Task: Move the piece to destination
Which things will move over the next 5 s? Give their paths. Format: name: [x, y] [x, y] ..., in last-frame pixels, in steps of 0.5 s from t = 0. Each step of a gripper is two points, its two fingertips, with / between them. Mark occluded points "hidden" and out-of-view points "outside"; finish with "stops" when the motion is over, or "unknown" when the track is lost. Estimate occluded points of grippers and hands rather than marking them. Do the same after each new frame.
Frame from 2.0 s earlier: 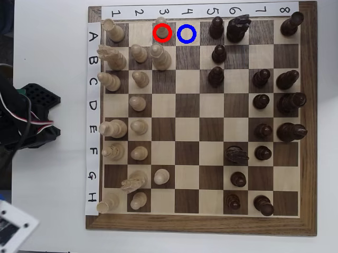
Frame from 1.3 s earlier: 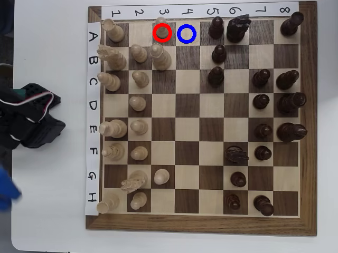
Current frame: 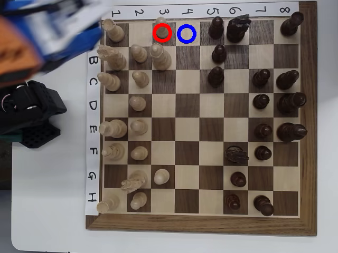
gripper: [100, 20]/[100, 20] [112, 7]/[115, 12] [127, 3]/[138, 20] [140, 1]/[151, 19] [152, 6]/[161, 23] [155, 6]/[164, 23] [159, 6]/[168, 22] [162, 12]/[169, 24] [161, 13]/[165, 19] [158, 16]/[161, 22] [156, 17]/[159, 22]

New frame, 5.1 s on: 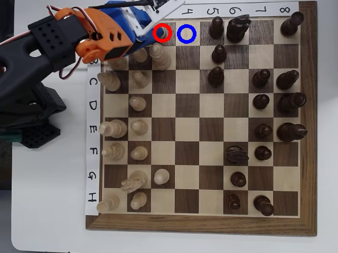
light wooden pawn: [162, 28] [161, 23] [172, 22] [183, 25] [187, 28] [189, 30] [190, 31] stops
gripper: [156, 17]/[159, 23] [160, 8]/[163, 14] [173, 3]/[175, 9] [180, 11]/[182, 17] [185, 14]/[187, 20] [188, 16]/[190, 22] [191, 19]/[193, 25] [191, 21]/[193, 27] [191, 16]/[193, 22] [193, 14]/[195, 20] [193, 14]/[198, 28]

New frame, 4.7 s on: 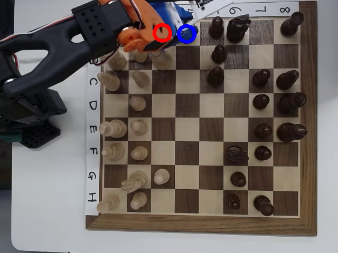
gripper: [193, 14]/[195, 20] [193, 14]/[201, 34] [183, 4]/[193, 28] outside/[185, 3] [171, 18]/[180, 26] [135, 219]/[135, 220] outside [10, 248]/[10, 248] [36, 213]/[36, 213] [38, 204]/[38, 204] [39, 203]/[39, 203]

